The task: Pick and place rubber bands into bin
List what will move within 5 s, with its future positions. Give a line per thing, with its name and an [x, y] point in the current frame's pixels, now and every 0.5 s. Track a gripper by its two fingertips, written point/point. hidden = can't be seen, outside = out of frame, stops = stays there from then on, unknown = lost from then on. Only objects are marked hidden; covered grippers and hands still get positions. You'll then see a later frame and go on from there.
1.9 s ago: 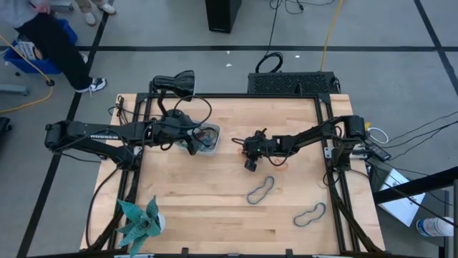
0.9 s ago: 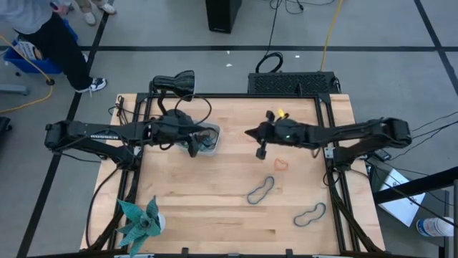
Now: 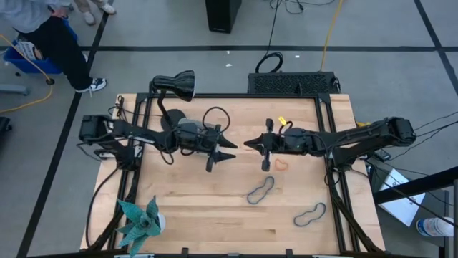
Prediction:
orange rubber band: [250, 148] [246, 149] [243, 151] [238, 152] [231, 146] [223, 141] [208, 137] [201, 136] [204, 139] [204, 139] hidden
robot's left gripper: [237, 147]/[236, 156] [241, 150]/[239, 159] [240, 153]/[239, 159] [240, 155]/[240, 155] [239, 153]/[239, 154] [222, 135]/[222, 135] [200, 126]/[200, 126] [201, 133]/[201, 133] [202, 134]/[202, 135] [203, 136]/[205, 139] [201, 136]/[205, 141]
robot's right gripper: [245, 142]/[245, 142] [240, 146]/[240, 146] [238, 146]/[238, 146] [238, 147]/[238, 147] [242, 147]/[243, 141] [252, 150]/[253, 141] stops

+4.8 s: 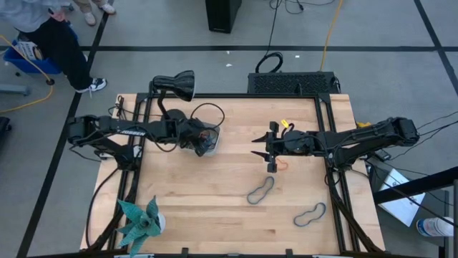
orange rubber band: [281, 165] hidden hidden hidden [281, 165] [281, 165] hidden hidden [266, 159] [258, 152] [249, 149]
robot's left gripper: [203, 134]/[206, 139] [198, 141]/[201, 146] [197, 133]/[201, 138] [206, 128]/[209, 134] [205, 130]/[208, 136] [205, 130]/[208, 136] [205, 130]/[208, 136] [205, 130]/[208, 136] [205, 130]/[208, 136] [209, 127]/[211, 133] [227, 140]/[228, 147]
robot's right gripper: [252, 149]/[253, 141] [252, 150]/[253, 141] [255, 151]/[256, 142] [272, 156]/[274, 148] [277, 166]/[279, 159] [276, 170]/[277, 164] [275, 168]/[276, 162] [275, 166]/[275, 166] [266, 164]/[266, 164] [258, 152]/[258, 152] [247, 151]/[247, 151]

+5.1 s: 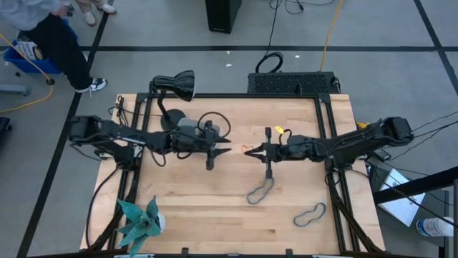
orange rubber band: [247, 149] [243, 149] [240, 150] [240, 148] [240, 148] [240, 148] [240, 148] [239, 148] [237, 148] [225, 143] [199, 132]
robot's left gripper: [230, 141]/[231, 149] [237, 145]/[237, 152] [237, 146]/[238, 153] [238, 143]/[239, 150] [238, 141]/[239, 148] [239, 142]/[240, 149] [245, 143]/[246, 149] [245, 147]/[245, 147] [245, 147]/[245, 147] [230, 135]/[230, 135] [200, 123]/[200, 123]
robot's right gripper: [245, 152]/[245, 152] [240, 153]/[240, 153] [239, 152]/[239, 152] [239, 151]/[239, 151] [239, 150]/[239, 150] [239, 150]/[239, 150] [239, 151]/[239, 151] [239, 151]/[239, 151] [240, 153]/[241, 147] [249, 149]/[250, 139] [250, 149]/[251, 139]

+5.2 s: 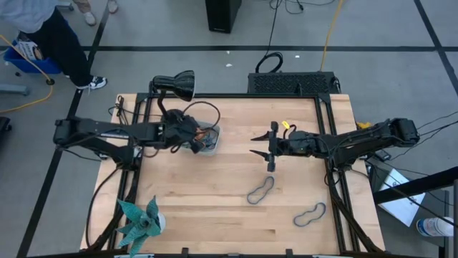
orange rubber band: [200, 133] hidden hidden hidden [211, 137] stops
robot's left gripper: [199, 126]/[199, 126] [203, 133]/[203, 133] [205, 133]/[205, 134] [204, 131]/[207, 136] [204, 128]/[209, 135] [219, 136]/[221, 145] stops
robot's right gripper: [250, 148]/[251, 139] [250, 148]/[251, 139] [251, 149]/[252, 140] [251, 149]/[252, 140] [252, 151]/[253, 142] [262, 175]/[259, 168] [264, 183]/[261, 177] [262, 189]/[259, 183] [263, 189]/[260, 183] [263, 189]/[259, 184] [262, 185]/[259, 180]

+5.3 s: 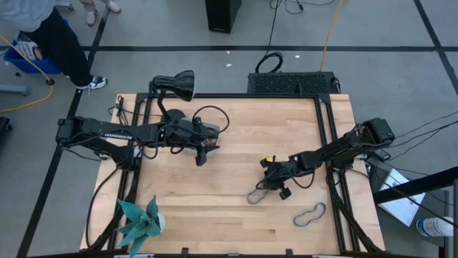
blue rubber band: [260, 191] [260, 179] [260, 167] [254, 162] [243, 163] [240, 162] [240, 162] [239, 165] [235, 167] [220, 140] [207, 132]
robot's left gripper: [218, 137]/[219, 146] [218, 138]/[219, 147] [220, 140]/[221, 149] [224, 140]/[225, 149] [237, 156]/[236, 165] [243, 164]/[240, 172] [242, 167]/[242, 167] [242, 166]/[242, 167] [242, 165]/[242, 166] [228, 143]/[228, 143] [210, 129]/[210, 129]
robot's right gripper: [265, 186]/[263, 182] [260, 179]/[260, 179] [260, 151]/[260, 151] [255, 148]/[255, 148] [244, 152]/[244, 152] [241, 153]/[241, 153] [241, 153]/[241, 153] [241, 154]/[241, 153] [241, 159]/[242, 150] [244, 155]/[246, 145] [245, 155]/[247, 145]

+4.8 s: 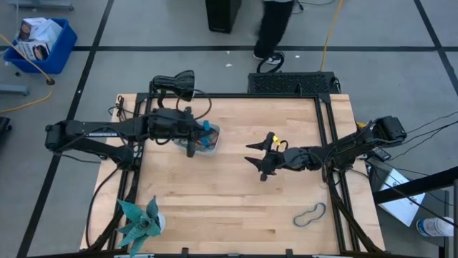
blue rubber band: [205, 133] [210, 130] hidden [208, 140] [204, 141] stops
robot's left gripper: [213, 131]/[213, 131] [213, 132]/[213, 132] [213, 137]/[213, 137] [212, 138]/[212, 139] [201, 138]/[202, 139] [200, 132]/[201, 134] [199, 133]/[200, 134] [199, 132]/[200, 133] [200, 131]/[201, 133] [203, 130]/[204, 131] [205, 128]/[206, 130]
robot's right gripper: [245, 156]/[247, 145] [245, 155]/[247, 145] [245, 155]/[247, 145] [245, 155]/[247, 145] [245, 155]/[247, 145] [245, 156]/[247, 145] [246, 156]/[247, 146] [252, 163]/[252, 152] [273, 182]/[270, 171] [293, 203]/[289, 192] [300, 214]/[298, 203]

